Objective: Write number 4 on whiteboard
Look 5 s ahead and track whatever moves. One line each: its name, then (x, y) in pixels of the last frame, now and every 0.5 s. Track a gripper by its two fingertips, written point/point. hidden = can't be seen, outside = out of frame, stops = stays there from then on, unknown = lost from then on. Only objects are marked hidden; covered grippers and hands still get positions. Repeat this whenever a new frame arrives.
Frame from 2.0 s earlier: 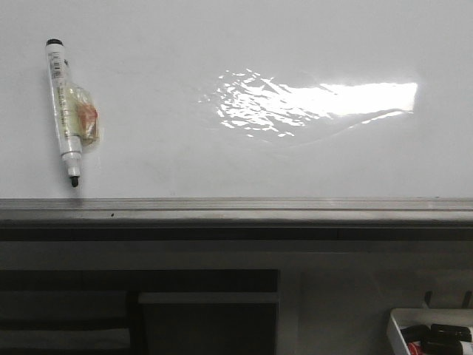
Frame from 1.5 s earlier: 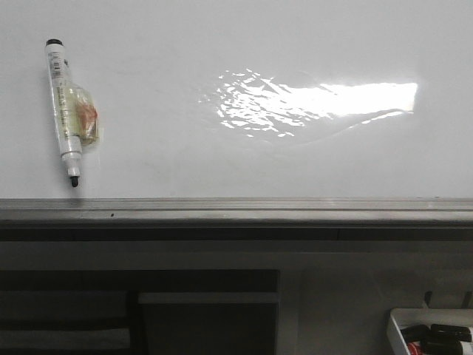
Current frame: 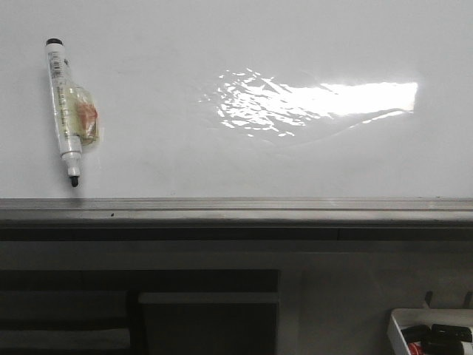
white marker with black tip and taped red magnet: (68, 111) (68, 111) (68, 111) (68, 111) (68, 111) (74, 109) (89, 105) (135, 97) (190, 90) (189, 95) (192, 96)
left gripper: outside outside outside outside (37, 92)/(12, 112) (92, 131)/(41, 145) (107, 145)/(65, 138) (140, 157)/(109, 134) (176, 162)/(155, 132) (175, 160)/(156, 128) (161, 154)/(138, 120)
right gripper: outside outside outside outside outside outside outside outside (334, 59)/(386, 59) (186, 60)/(245, 60) (181, 71)/(217, 72)

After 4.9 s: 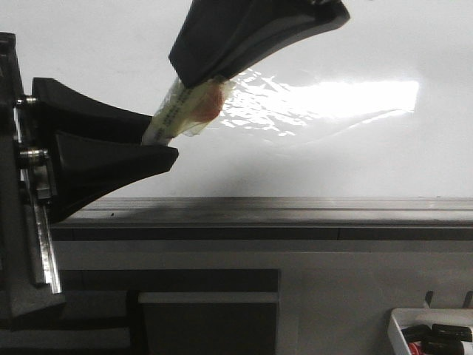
white marker with black tip and taped red magnet: (188, 98) (204, 87) (214, 1) (238, 11) (262, 21) (262, 63) (236, 106) (194, 75) (191, 76) (189, 75) (106, 97)
left gripper: (174, 159)/(154, 127) (105, 136)/(72, 89) (1, 58)/(0, 41) outside outside outside (67, 85)/(41, 52) (182, 146)/(163, 112) (183, 138)/(161, 111) (183, 137)/(160, 111) (114, 149)/(92, 82)
right gripper: (178, 72)/(214, 74) (193, 64)/(225, 65) outside outside (268, 4)/(291, 5) (255, 38)/(281, 44) (223, 83)/(255, 84) (186, 46)/(222, 50) (183, 44)/(218, 47) (180, 42)/(215, 44) outside

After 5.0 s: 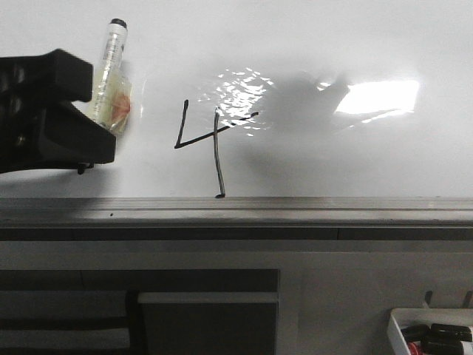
white marker with black tip and taped red magnet: (106, 97) (106, 112) (101, 113) (95, 113) stops
left gripper: (114, 149)/(92, 82) (128, 166)/(124, 85) (138, 157)/(127, 76) (130, 141)/(103, 56) outside outside outside outside outside outside outside

